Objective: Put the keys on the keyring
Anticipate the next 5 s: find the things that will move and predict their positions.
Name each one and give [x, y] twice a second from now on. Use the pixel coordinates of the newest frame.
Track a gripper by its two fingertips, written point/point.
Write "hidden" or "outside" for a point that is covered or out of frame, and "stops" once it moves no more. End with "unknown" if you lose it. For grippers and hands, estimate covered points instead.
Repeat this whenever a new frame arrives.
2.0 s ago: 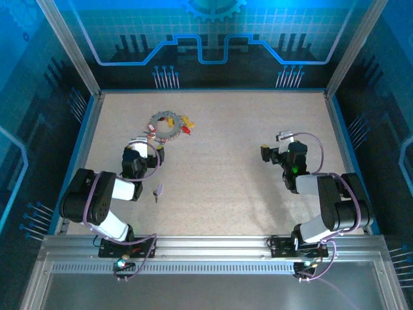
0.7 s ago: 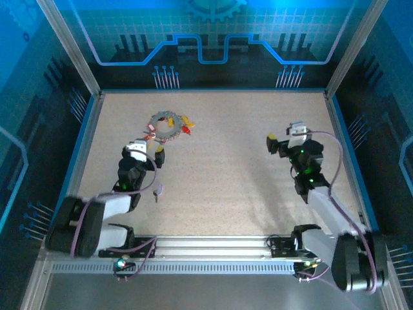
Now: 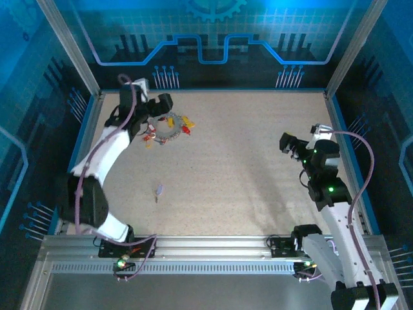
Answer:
large metal keyring with tagged keys: [166, 127] [166, 127] [166, 136] [180, 157] [189, 169] stops
robot's left gripper: [147, 105]/[168, 99] [168, 126]/[186, 122] [171, 132]/[188, 129] [191, 165]/[210, 163] [176, 142]/[196, 144] [155, 151]/[177, 155] [153, 150]/[175, 153] stops
robot's right gripper: [288, 134]/[312, 140] [272, 151]/[295, 155] [270, 153]/[292, 156] [249, 167]/[266, 166] [219, 180]/[225, 175] [204, 193]/[204, 183] [199, 185]/[198, 177] [202, 178]/[202, 172] [203, 176]/[203, 171] [205, 174]/[204, 172] [204, 170]/[204, 170]

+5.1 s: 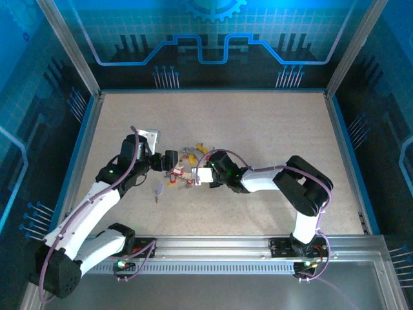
large metal keyring with tagged keys: [191, 166] [191, 166] [191, 166] [191, 166] [192, 168] [193, 171] [197, 174] [204, 178] [211, 184] [213, 189] [211, 188]
robot's left gripper: [152, 150]/[174, 153] [152, 150]/[174, 153] [152, 150]/[174, 153] [152, 150]/[174, 153] [151, 150]/[174, 153] [161, 148]/[179, 154] [182, 161]/[190, 172] [187, 164]/[194, 178] [202, 174]/[207, 189] [207, 173]/[212, 186] [202, 163]/[207, 177]
robot's right gripper: [205, 171]/[205, 170] [207, 169]/[207, 166] [207, 173]/[207, 166] [205, 172]/[205, 166] [205, 171]/[205, 171] [208, 168]/[208, 168] [210, 167]/[210, 166] [215, 166]/[215, 166] [216, 169]/[217, 169] stops

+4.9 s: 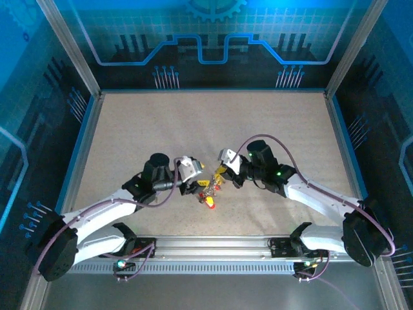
robot's left gripper: [204, 167]/[209, 181] [210, 173]/[212, 183] [214, 173]/[214, 180] [215, 178]/[215, 178] [214, 179]/[214, 180] [214, 179]/[214, 180] [214, 181]/[214, 181] [213, 179]/[213, 183] [211, 177]/[210, 185] [213, 175]/[213, 183] [213, 181]/[213, 182]
robot's right gripper: [218, 170]/[218, 170] [217, 175]/[217, 175] [217, 176]/[217, 176] [217, 176]/[217, 176] [220, 180]/[222, 170] [221, 182]/[222, 173] [217, 184]/[218, 178] [216, 180]/[216, 180] [220, 177]/[220, 177] [218, 179]/[218, 179] [216, 181]/[217, 180]

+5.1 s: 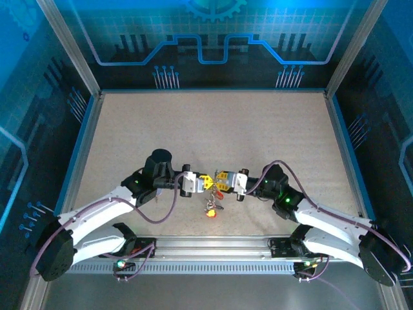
large metal keyring with tagged keys: [214, 192] [208, 193] [208, 194] [210, 197] [211, 199] [210, 198] stops
robot's left gripper: [212, 182]/[212, 182] [206, 181]/[206, 181] [206, 181]/[206, 182] [206, 176]/[205, 185] [209, 181]/[207, 190] [210, 187]/[209, 192] [210, 188]/[210, 188] [203, 180]/[203, 180] [203, 182]/[203, 183] [205, 177]/[204, 184] [208, 176]/[208, 184]
robot's right gripper: [216, 182]/[217, 177] [213, 183]/[214, 177] [208, 182]/[208, 181] [213, 186]/[213, 186] [212, 189]/[212, 189] [212, 189]/[212, 189] [212, 189]/[213, 184] [213, 186]/[214, 181] [208, 185]/[209, 180] [206, 183]/[206, 183] [212, 185]/[212, 185]

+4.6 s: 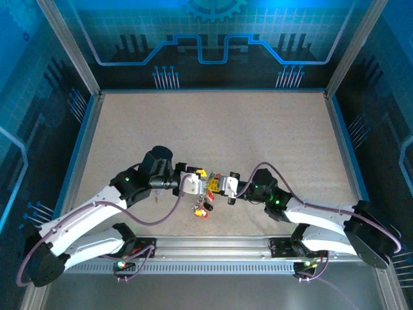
large metal keyring with tagged keys: [206, 194] [209, 195] [211, 196] [212, 196] [210, 193] [205, 192] [204, 192] [208, 196] [214, 202] stops
robot's left gripper: [206, 176]/[205, 184] [209, 176]/[208, 185] [208, 176]/[207, 188] [210, 184]/[209, 189] [209, 183]/[209, 184] [202, 178]/[202, 179] [202, 180]/[202, 181] [203, 174]/[202, 185] [203, 175]/[202, 195] [208, 181]/[207, 194] [212, 182]/[211, 192]
robot's right gripper: [208, 184]/[208, 184] [212, 185]/[212, 185] [212, 186]/[212, 186] [213, 185]/[213, 185] [210, 186]/[211, 182] [208, 184]/[209, 178] [206, 183]/[207, 177] [206, 181]/[206, 181] [215, 194]/[215, 193] [216, 191]/[216, 191] [214, 187]/[214, 187]

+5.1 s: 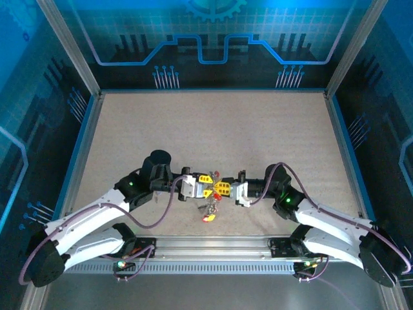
robot's left gripper: [213, 183]/[212, 191] [212, 180]/[212, 181] [212, 181]/[212, 182] [212, 182]/[212, 182] [212, 181]/[212, 182] [212, 181]/[212, 181] [212, 179]/[212, 180] [208, 173]/[209, 186] [199, 178]/[201, 192] [213, 179]/[213, 190] [216, 178]/[216, 191]
robot's right gripper: [214, 186]/[214, 186] [213, 181]/[214, 178] [214, 181]/[215, 172] [216, 184]/[217, 174] [215, 185]/[216, 175] [214, 184]/[214, 179] [214, 180]/[214, 180] [217, 182]/[217, 182] [221, 183]/[221, 183] [220, 185]/[220, 185] [219, 187]/[219, 186]

